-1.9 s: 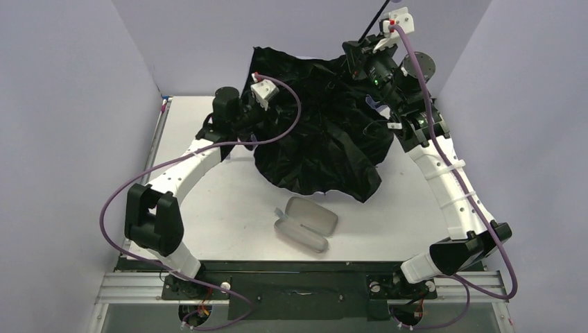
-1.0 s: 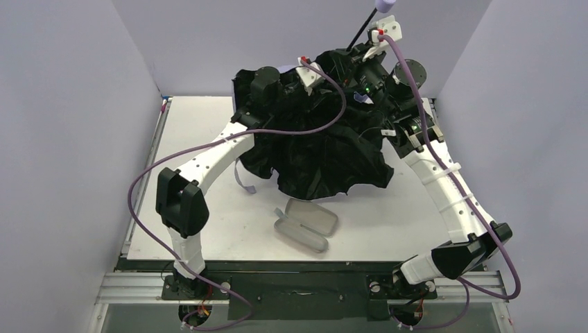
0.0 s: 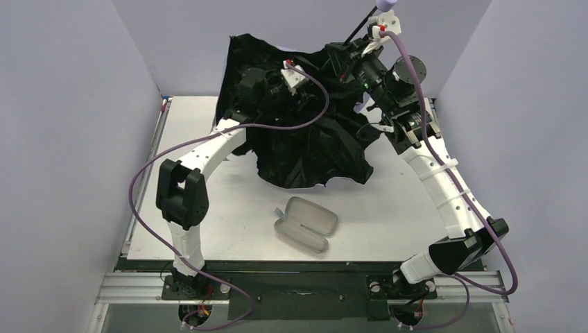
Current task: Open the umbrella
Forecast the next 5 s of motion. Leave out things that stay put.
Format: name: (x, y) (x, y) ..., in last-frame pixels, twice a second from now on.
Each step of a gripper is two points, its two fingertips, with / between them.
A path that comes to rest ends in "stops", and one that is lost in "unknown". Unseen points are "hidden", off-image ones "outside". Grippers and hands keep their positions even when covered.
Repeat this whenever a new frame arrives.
lavender umbrella with black lining: (298, 109) (307, 121) (302, 125) (302, 129) (302, 129) (294, 122) (280, 113) (280, 116) (292, 126) (304, 134) (308, 137)
robot's left gripper: (307, 82)/(314, 94) (328, 75)/(333, 89) (322, 88)/(323, 90) (318, 93)/(319, 96) (318, 93)/(319, 98) (315, 90)/(316, 95) (308, 85)/(309, 86) (302, 92)/(302, 93) (309, 90)/(310, 91) (317, 94)/(317, 95) (320, 92)/(320, 93)
robot's right gripper: (327, 44)/(328, 44) (327, 54)/(328, 53) (322, 60)/(322, 60) (318, 62)/(318, 61) (318, 63)/(318, 63) (318, 63)/(318, 62) (319, 58)/(319, 58) (336, 51)/(363, 34) (341, 37)/(366, 29) (328, 38)/(350, 28) (327, 44)/(348, 31)

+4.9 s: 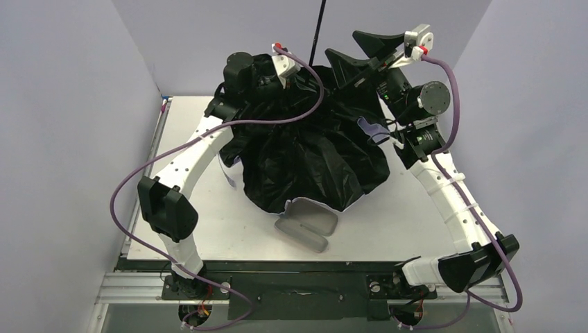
lavender umbrella with black lining: (307, 134) (310, 144) (312, 146) (320, 153) (320, 154) (315, 145) (305, 143) (298, 134) (304, 132) (293, 126) (280, 119)
robot's left gripper: (317, 90)/(317, 90) (326, 102)/(326, 102) (323, 105)/(324, 110) (328, 77)/(330, 85) (331, 103)/(333, 116) (332, 103)/(332, 105) (320, 103)/(321, 107) (316, 99)/(317, 103) (321, 99)/(322, 103) (312, 96)/(314, 100) (303, 99)/(305, 105)
robot's right gripper: (329, 48)/(351, 33) (317, 45)/(333, 34) (325, 26)/(325, 26) (324, 28)/(324, 28) (321, 30)/(321, 30) (322, 24)/(322, 24) (314, 29)/(314, 29) (315, 29)/(316, 29) stops

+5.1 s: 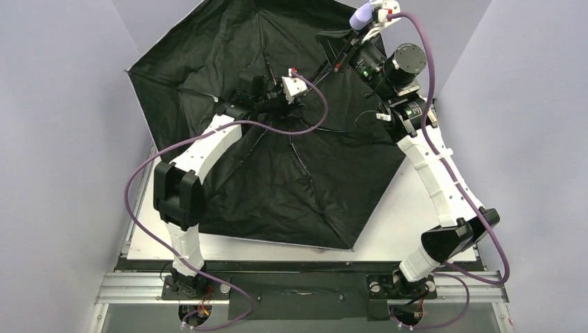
lavender umbrella with black lining: (277, 118) (281, 123) (285, 129) (291, 140) (284, 130) (279, 122) (264, 107) (245, 89) (226, 71) (231, 61) (238, 57)
robot's left gripper: (301, 100)/(303, 104) (297, 94)/(299, 99) (312, 97)/(316, 111) (324, 104)/(325, 111) (315, 102)/(315, 103) (307, 104)/(307, 105) (300, 89)/(300, 90) (284, 48)/(285, 50) (275, 61)/(275, 62) (272, 58)/(272, 59) (277, 60)/(277, 61)
robot's right gripper: (318, 32)/(318, 32) (321, 27)/(321, 27) (336, 17)/(336, 17) (328, 29)/(328, 29) (325, 34)/(325, 34) (323, 34)/(323, 34) (324, 58)/(334, 50) (339, 112)/(359, 110) (362, 114)/(380, 112) (345, 137)/(357, 127) (321, 170)/(328, 158)

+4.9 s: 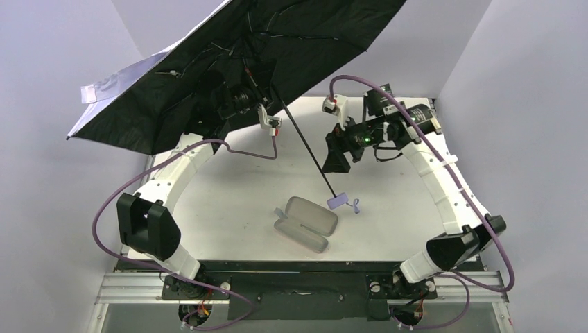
lavender umbrella with black lining: (238, 57) (241, 59) (245, 61) (248, 63) (248, 62) (250, 58) (255, 50) (257, 44) (263, 56) (271, 74) (284, 83)
robot's left gripper: (277, 61)/(277, 61) (273, 56)/(272, 56) (271, 57)/(271, 58) (269, 58)/(268, 58) (263, 55)/(263, 56) (261, 51)/(260, 52) (266, 43)/(266, 44) (269, 37)/(269, 38) (263, 43)/(263, 44) (270, 49)/(269, 53) (290, 82)/(287, 96)
robot's right gripper: (323, 169)/(330, 156) (319, 178)/(321, 175) (329, 186)/(330, 186) (331, 182)/(331, 182) (330, 176)/(331, 175) (330, 172)/(330, 171) (329, 167)/(329, 166) (328, 163)/(329, 162) (329, 163)/(329, 161) (335, 180)/(336, 179) (339, 204)/(339, 204)

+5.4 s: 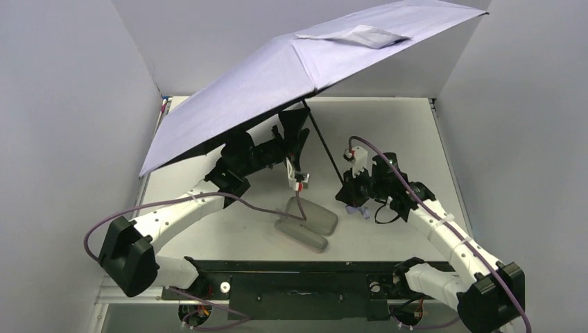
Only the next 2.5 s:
lavender umbrella with black lining: (300, 84) (375, 82) (351, 118) stops
robot's left gripper: (309, 110)/(310, 130) (292, 121)/(300, 148) (251, 142)/(266, 168) (238, 185)/(245, 213) (202, 175)/(223, 192) (184, 170)/(211, 178)
robot's right gripper: (337, 197)/(337, 197) (352, 200)/(352, 200) (346, 192)/(355, 193) (344, 192)/(358, 189) (378, 190)/(402, 181) (401, 191)/(427, 186)

